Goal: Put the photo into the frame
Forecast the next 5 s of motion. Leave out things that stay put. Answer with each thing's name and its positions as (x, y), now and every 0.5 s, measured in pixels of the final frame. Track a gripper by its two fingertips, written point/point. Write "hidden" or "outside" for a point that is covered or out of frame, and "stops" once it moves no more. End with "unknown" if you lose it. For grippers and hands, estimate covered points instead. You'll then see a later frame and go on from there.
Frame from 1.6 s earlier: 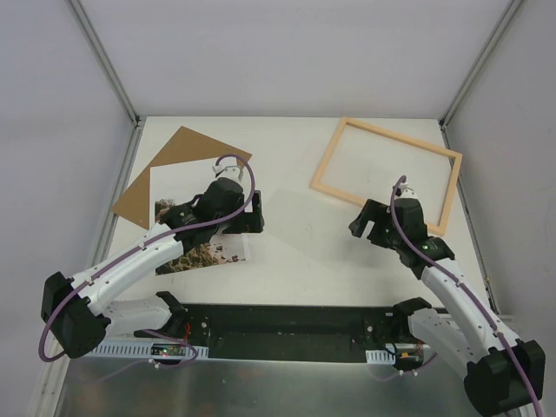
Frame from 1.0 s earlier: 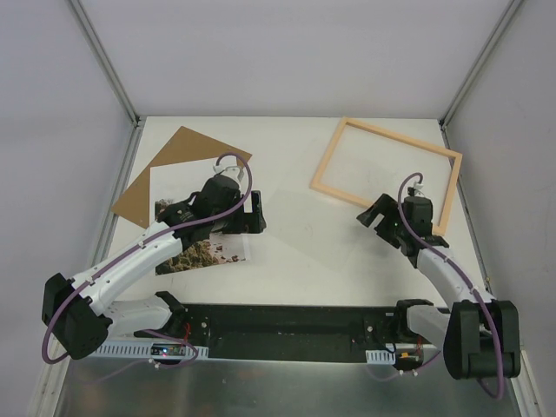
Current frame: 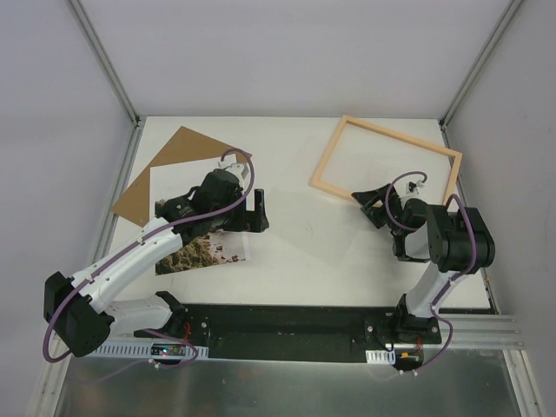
clear plastic sheet: (321, 200) (320, 193) (320, 177) (321, 155) (318, 152) (314, 151) (312, 149) (314, 151) (316, 158) (316, 165) (316, 166)
robot's left gripper: (238, 221)/(268, 223) (237, 215)/(267, 216) (235, 179)/(263, 173) (256, 159)/(273, 152) (266, 140)/(270, 137) (270, 142)/(269, 136) (271, 144)/(267, 135) (271, 149)/(269, 144) (270, 149)/(267, 147) stops
robot's right gripper: (354, 193)/(362, 206) (353, 205)/(354, 207) (352, 178)/(352, 178) (371, 144)/(371, 144) (367, 157)/(367, 157) (359, 159)/(359, 159) (353, 152)/(353, 152) (367, 142)/(367, 142) (369, 144)/(369, 144) (367, 149)/(367, 149) (364, 154)/(364, 154)

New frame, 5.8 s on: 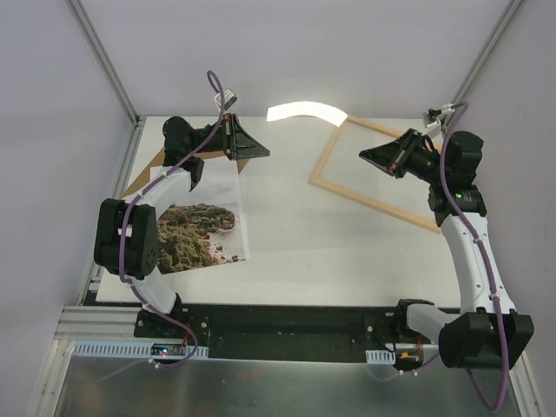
wooden picture frame: (388, 169) (388, 169) (388, 169) (388, 169) (387, 169) (386, 170) (386, 170) (383, 175) (375, 198) (368, 220) (369, 221)
clear plastic sheet: (314, 165) (292, 172) (250, 162) (231, 153) (215, 150) (212, 152) (210, 151) (209, 151) (206, 152) stops
robot's left gripper: (269, 150)/(269, 150) (255, 145)/(255, 144) (223, 135)/(223, 134) (209, 128)/(210, 128) (196, 124)/(197, 123) (192, 127)/(193, 126) (190, 125)/(191, 124) (190, 123)/(190, 123) (184, 122)/(185, 121) stops
robot's right gripper: (361, 153)/(361, 153) (362, 145)/(378, 155) (348, 176)/(374, 178) (333, 200)/(354, 191) (333, 201)/(351, 191) (329, 202)/(348, 191) (338, 198)/(358, 188) (339, 205)/(355, 197) (320, 206)/(332, 204) (304, 203)/(323, 201) (309, 233)/(330, 228)

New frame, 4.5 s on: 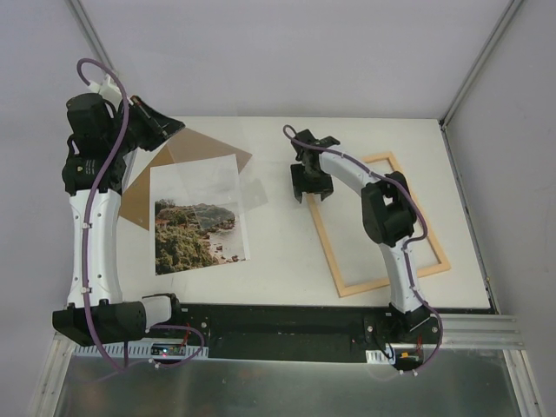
wooden picture frame: (368, 220) (369, 221) (369, 222) (369, 221) (330, 181) (296, 167) (276, 172) stops
clear plastic sheet: (203, 153) (203, 153) (203, 154) (202, 155) (192, 160) (187, 163) (192, 165) (206, 169) (211, 170) (225, 172) (236, 174)
robot's left gripper: (182, 122)/(183, 121) (182, 125)/(183, 124) (182, 126)/(183, 125) (181, 126)/(181, 126) (168, 137)/(169, 136) (165, 137)/(166, 136) (174, 136)/(175, 136) (190, 139)/(191, 138) (194, 140)/(195, 139) (210, 143)/(211, 143) (219, 144)/(220, 144)
robot's right gripper: (303, 201)/(322, 199) (310, 232)/(330, 227) (312, 236)/(326, 232) (315, 228)/(320, 228) (287, 159)/(292, 160) (270, 133)/(273, 137) (269, 136)/(270, 141) (275, 141)/(275, 145) (283, 139)/(283, 146) (287, 123)/(296, 135) (298, 136)/(322, 140)

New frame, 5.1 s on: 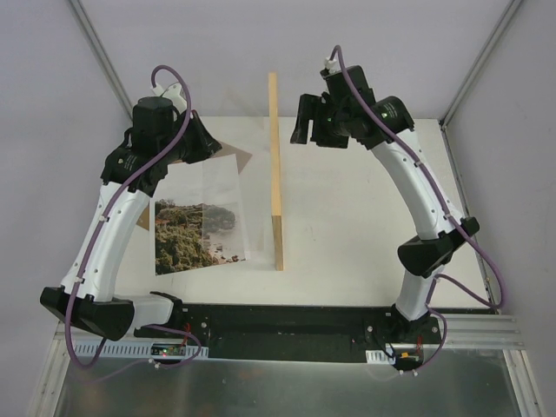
wooden picture frame: (276, 174) (274, 175) (264, 176) (295, 180) (309, 186) (303, 190) (301, 191) (310, 193) (311, 195) (309, 197) (307, 201)
clear plastic sheet: (236, 175) (235, 175) (246, 174) (252, 174) (243, 169) (229, 165) (229, 165) (232, 167) stops
robot's left gripper: (220, 145)/(221, 144) (220, 145)/(221, 144) (241, 145)/(242, 145) (260, 148)/(261, 148) (241, 135)/(242, 135) (221, 123)/(222, 123) (222, 125)/(224, 125) (228, 130)/(229, 130) stops
robot's right gripper: (294, 141)/(320, 143) (282, 148)/(312, 146) (278, 139)/(309, 138) (301, 152)/(330, 155) (342, 175)/(348, 177) (343, 183)/(347, 185) (343, 193)/(348, 195) (357, 203)/(362, 204) (357, 206)/(365, 205) (358, 206)/(362, 206) (355, 208)/(359, 207)

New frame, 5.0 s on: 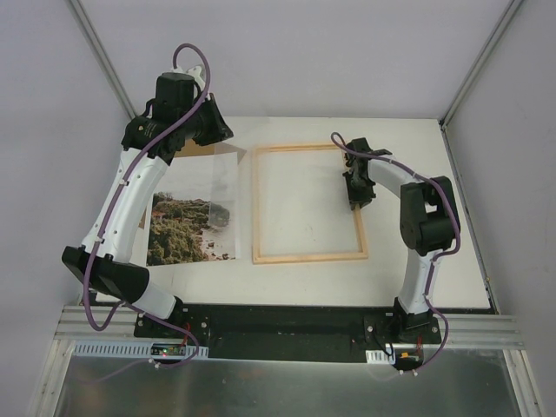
clear plastic sheet: (236, 168) (241, 169) (255, 172) (279, 190) (291, 199) (299, 201) (300, 202) stops
robot's left gripper: (231, 132)/(232, 132) (230, 137)/(231, 136) (238, 133)/(238, 132) (255, 150)/(255, 149) (267, 163)/(267, 162) (273, 163)/(274, 162) (274, 165)/(274, 164) (273, 166)/(273, 166) (275, 169)/(275, 168) stops
robot's right gripper: (354, 208)/(358, 208) (348, 215)/(357, 215) (346, 200)/(366, 202) (367, 197)/(376, 202) (370, 193)/(375, 196) (370, 199)/(372, 200) (365, 202)/(367, 203) (363, 202)/(364, 203) stops

